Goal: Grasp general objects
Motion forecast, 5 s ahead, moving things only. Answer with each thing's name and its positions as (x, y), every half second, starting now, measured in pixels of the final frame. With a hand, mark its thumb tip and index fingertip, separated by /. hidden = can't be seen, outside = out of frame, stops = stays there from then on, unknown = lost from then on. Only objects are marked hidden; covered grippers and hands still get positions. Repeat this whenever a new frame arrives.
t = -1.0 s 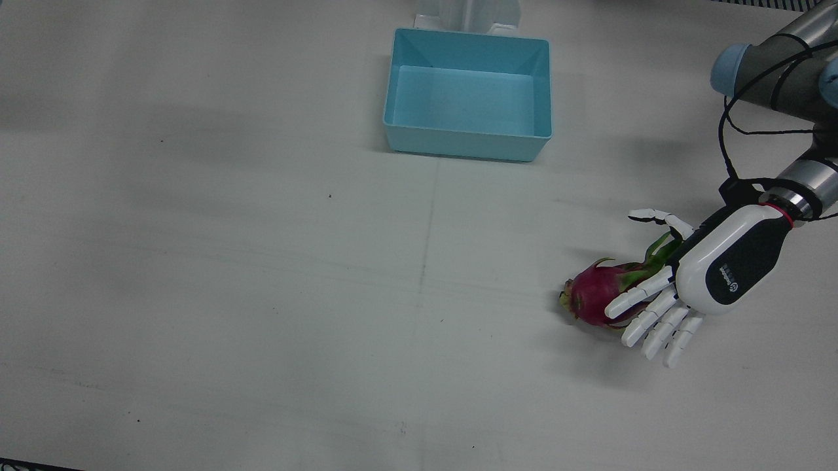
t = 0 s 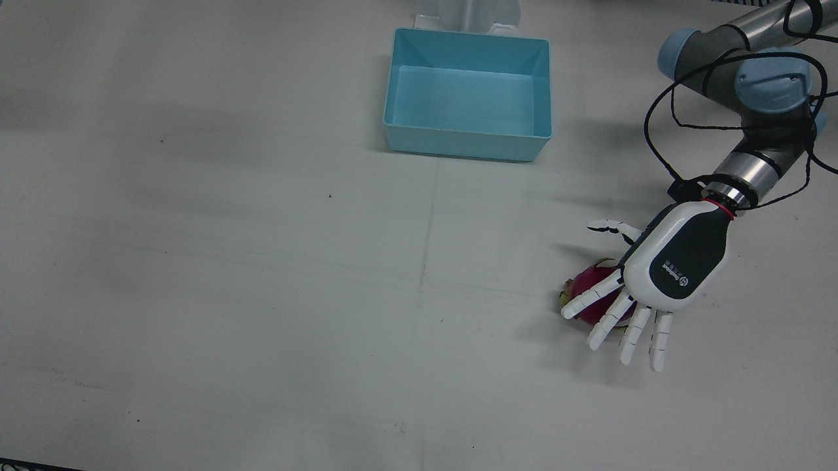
pink dragon fruit: (613, 289) (613, 289) (613, 289) (613, 289) (613, 289) (614, 290) (615, 290) (605, 279) (550, 228) (495, 177) (459, 121)
white five-fingered robot hand: (589, 226)/(564, 314) (588, 233)/(554, 313) (582, 237)/(542, 309) (563, 231)/(531, 303) (573, 237)/(548, 318) (581, 245)/(561, 332) (587, 252)/(573, 342) (578, 251)/(571, 320) (528, 199)/(512, 267) (479, 146)/(452, 214) (447, 86)/(412, 152)

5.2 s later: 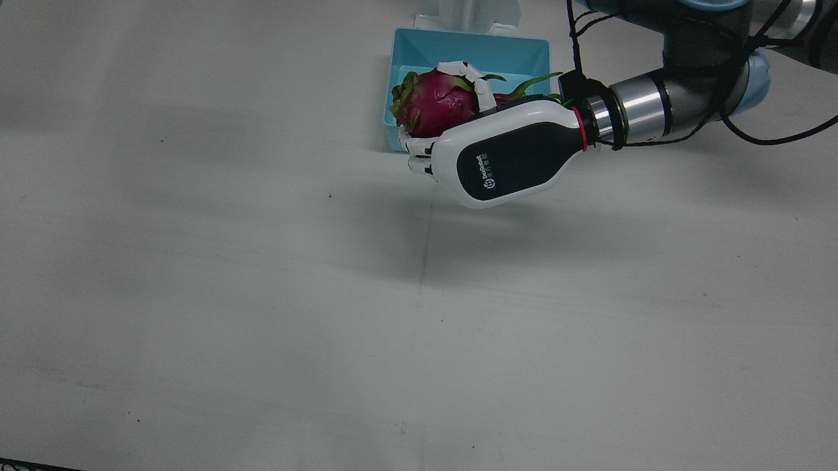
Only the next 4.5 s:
pink dragon fruit: (450, 103) (450, 46) (449, 0) hidden (469, 9) (468, 28) (467, 62) (466, 85) stops
white five-fingered robot hand: (439, 67)/(402, 132) (442, 30)/(401, 74) (444, 0)/(400, 23) (440, 0)/(398, 4) (464, 0)/(396, 17) (486, 20)/(399, 69) (502, 56)/(406, 145) (550, 106)/(463, 231) (665, 185)/(618, 335) (780, 264)/(773, 439)

